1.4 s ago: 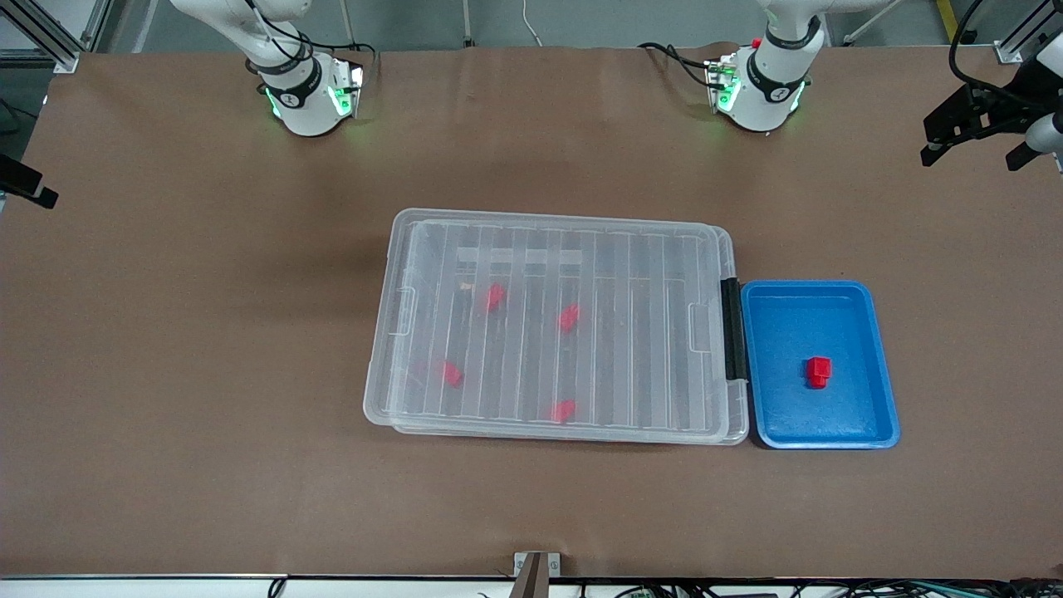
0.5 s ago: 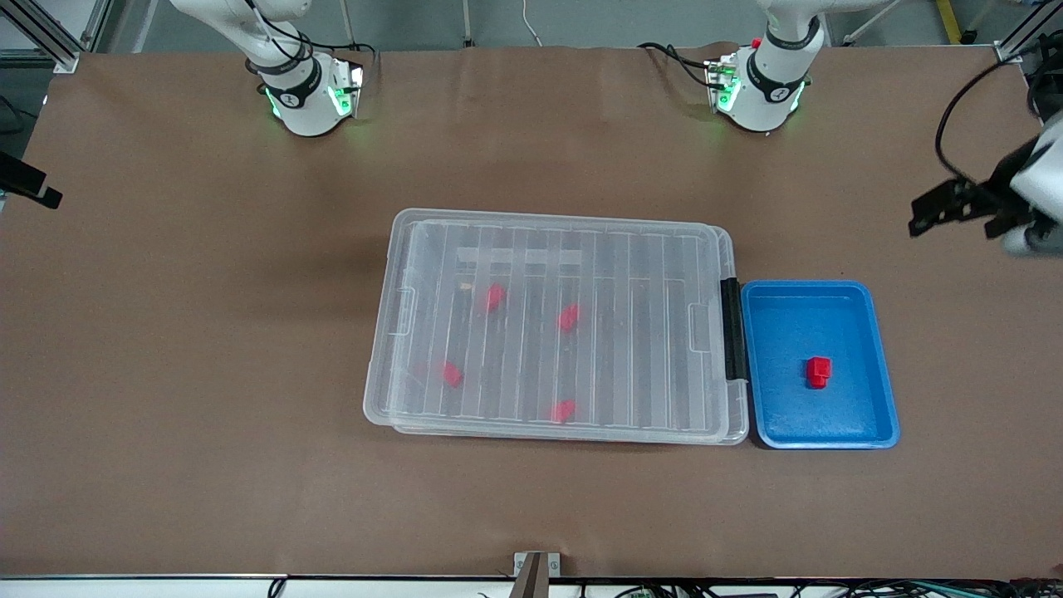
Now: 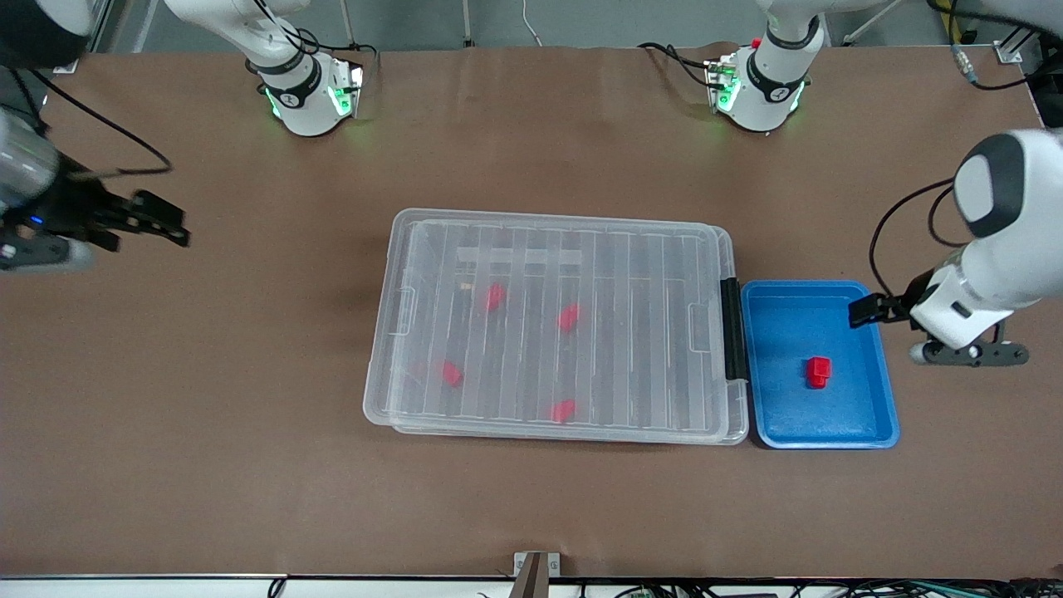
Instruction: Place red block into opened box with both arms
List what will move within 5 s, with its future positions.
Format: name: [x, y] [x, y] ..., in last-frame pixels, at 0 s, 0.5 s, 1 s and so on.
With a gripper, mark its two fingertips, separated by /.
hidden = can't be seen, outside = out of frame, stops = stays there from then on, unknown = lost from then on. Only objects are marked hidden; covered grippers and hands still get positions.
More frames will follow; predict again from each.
red block: [819, 372] [819, 372] [819, 372] [825, 374] [846, 378] [850, 355] hidden hidden hidden hidden hidden
clear plastic box lid: [550, 326] [550, 326] [550, 326] [545, 326] [530, 327] [483, 326] [458, 326] [437, 326] stops
robot's left gripper: [854, 324]/[909, 325] [832, 364]/[881, 365] [816, 370]/[860, 371] [813, 373]/[833, 373] [833, 377]/[851, 377] [849, 351]/[869, 351] [739, 318]/[759, 315] [651, 320]/[669, 319] [642, 323]/[659, 322] [638, 325]/[655, 325] [631, 329]/[668, 329]
robot's right gripper: [123, 246]/[188, 241] [291, 310]/[346, 303] [327, 329]/[378, 321] [335, 337]/[385, 329] [316, 343]/[366, 338] [269, 344]/[319, 341] [231, 344]/[281, 343] [207, 343]/[261, 345] [111, 277]/[173, 288] [11, 215]/[75, 226] outside/[60, 215]

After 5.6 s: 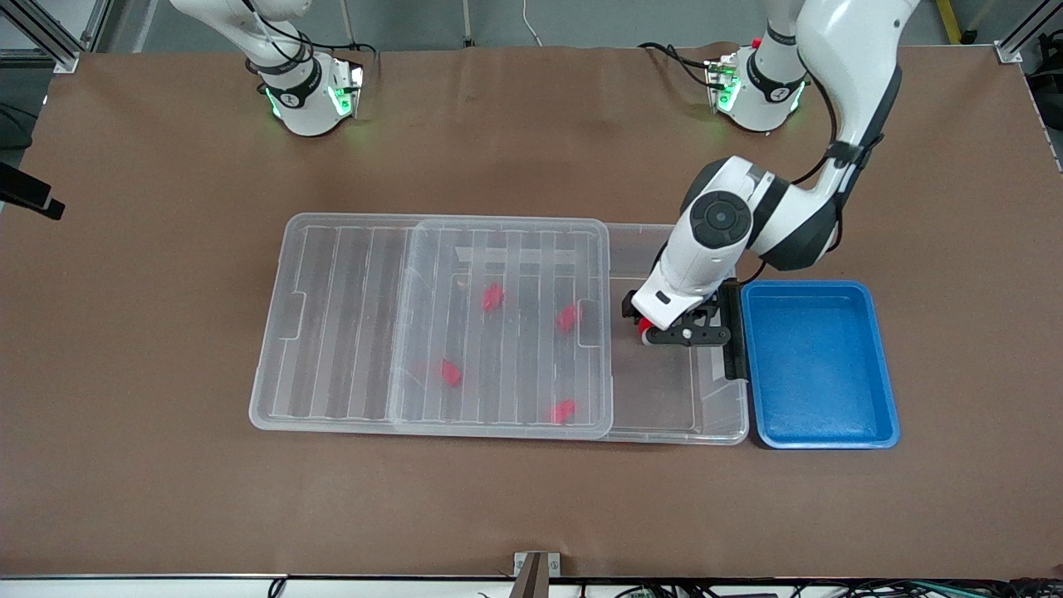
clear plastic box lid: [437, 326] [437, 326] [437, 326] [437, 326] [437, 326] [441, 326] [476, 326] [517, 326] [542, 327] [548, 327] [552, 328]
robot's left gripper: [637, 319]/[686, 319] [689, 305]/[749, 302] [793, 299]/[864, 295] [883, 232]/[964, 233] [900, 165]/[977, 169] [905, 160]/[981, 163] [904, 162]/[980, 165] [904, 162]/[980, 165] [904, 162]/[980, 165] [905, 162]/[980, 165] [912, 159]/[989, 162]
robot's right gripper: outside/[59, 213] outside/[60, 211] outside/[61, 212] [132, 277]/[141, 276] [223, 315]/[223, 315] [264, 315]/[265, 315] [312, 310]/[312, 310] [355, 314]/[355, 314] [373, 321]/[374, 321] [382, 322]/[383, 322] [266, 336]/[297, 329]

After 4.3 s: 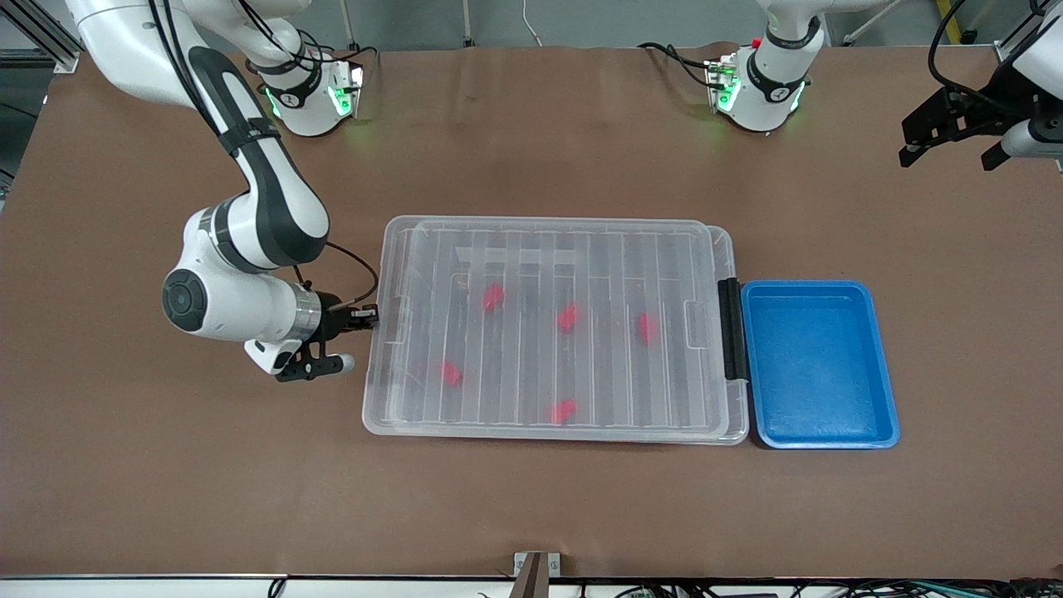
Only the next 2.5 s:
robot's right gripper: [377, 323]/[377, 323] [332, 337]/[351, 333] [157, 298]/[212, 300] [32, 207]/[97, 214] [4, 192]/[70, 198] [5, 192]/[72, 198]

